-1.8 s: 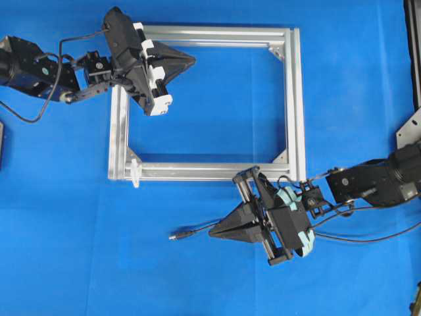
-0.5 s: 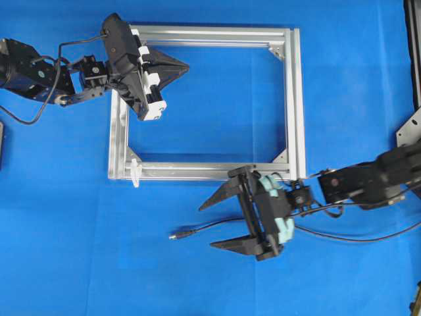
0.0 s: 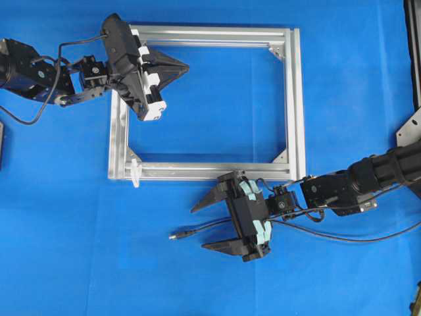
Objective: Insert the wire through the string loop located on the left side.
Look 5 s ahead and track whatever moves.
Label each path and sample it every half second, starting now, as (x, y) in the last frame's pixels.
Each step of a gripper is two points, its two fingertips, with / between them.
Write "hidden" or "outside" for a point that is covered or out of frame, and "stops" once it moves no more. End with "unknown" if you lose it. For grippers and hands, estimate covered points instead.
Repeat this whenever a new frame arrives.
black wire with plug: (292, 226) (292, 226) (292, 225) (291, 221) (291, 221) (291, 221) (291, 215) (288, 203) (284, 191) (280, 189) (278, 190)
robot's right gripper: (203, 251)/(194, 212) (199, 232)/(199, 231) (200, 231)/(200, 230) (200, 230)/(200, 229) (201, 229)/(200, 228) (201, 229)/(200, 228) (201, 217)/(201, 216) (209, 170)/(209, 169) (196, 172)/(196, 171) (172, 176)/(172, 176) (172, 177)/(172, 176)

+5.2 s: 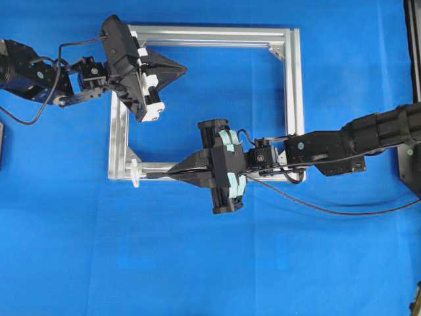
black wire with plug: (278, 190) (278, 190) (276, 191) (270, 192) (262, 194) stops
robot's left gripper: (186, 68)/(187, 71) (186, 68)/(187, 71) (186, 68)/(187, 71) (186, 68)/(187, 71) (186, 68)/(187, 71) (175, 70)/(176, 73) (124, 78)/(125, 81) (115, 78)/(115, 80) (122, 129)/(122, 132) (117, 169)/(117, 172) (119, 157)/(115, 181)
robot's right gripper: (172, 177)/(172, 176) (172, 177)/(172, 176) (172, 177)/(172, 176) (153, 176)/(153, 175) (139, 176)/(139, 175) stops

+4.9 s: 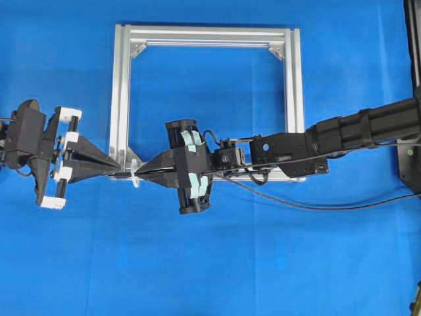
black wire with plug: (262, 194) (262, 194) (262, 194) (262, 194) (262, 194) (262, 194) (261, 199) (256, 201) (241, 204) (219, 200) (211, 199)
robot's left gripper: (118, 165)/(116, 173) (121, 149)/(112, 195) (126, 156)/(118, 199) (126, 156)/(118, 199) (127, 157)/(120, 198) (128, 173)/(127, 179) (126, 173)/(125, 179) (119, 172)/(118, 178) (89, 170)/(87, 177) (33, 156)/(30, 164) (13, 151)/(10, 159)
robot's right gripper: (139, 176)/(139, 175) (139, 176)/(139, 175) (139, 175)/(139, 174) (139, 174)/(138, 174) (138, 174)/(138, 174) (139, 175)/(139, 174) (140, 182)/(138, 166) (145, 195)/(142, 151) stops

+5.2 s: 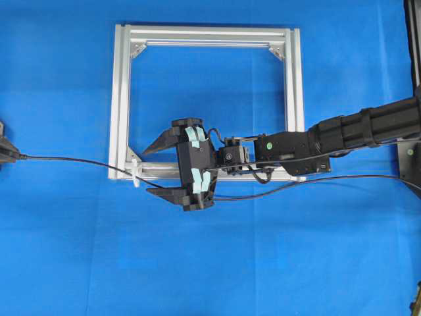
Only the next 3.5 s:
black wire with plug: (208, 199) (217, 202) stops
robot's left gripper: (14, 151)/(11, 159) (24, 126)/(11, 167) (26, 125)/(13, 170) stops
robot's right gripper: (146, 194)/(143, 150) (146, 194)/(144, 150) (141, 192)/(140, 146) (135, 179)/(134, 126) (136, 175)/(135, 121) stops

